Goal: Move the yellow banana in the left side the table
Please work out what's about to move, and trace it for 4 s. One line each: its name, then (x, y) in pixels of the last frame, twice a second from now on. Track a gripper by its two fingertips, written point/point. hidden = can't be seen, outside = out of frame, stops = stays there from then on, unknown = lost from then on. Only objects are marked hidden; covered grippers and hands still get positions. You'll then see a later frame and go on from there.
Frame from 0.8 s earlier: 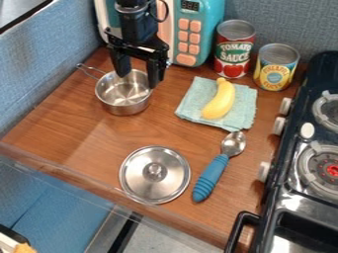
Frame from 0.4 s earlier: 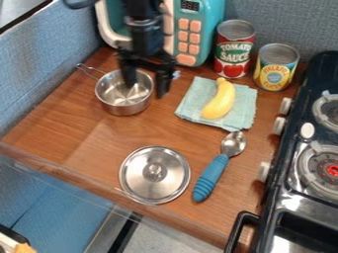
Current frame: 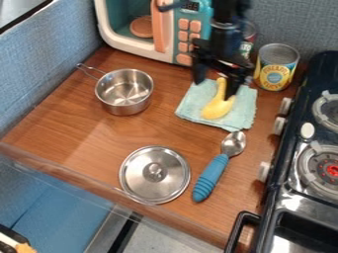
yellow banana: (220, 100) (219, 100) (218, 99) (201, 95) (173, 88) (114, 127) (86, 147) (91, 148) (92, 148)
black robot gripper: (198, 85)/(228, 100) (202, 92)/(227, 105) (206, 99)/(227, 111) (192, 96)/(211, 108) (166, 88)/(186, 99) (104, 128)/(126, 139) (75, 149)/(98, 159) (77, 142)/(105, 154) (77, 129)/(110, 144)

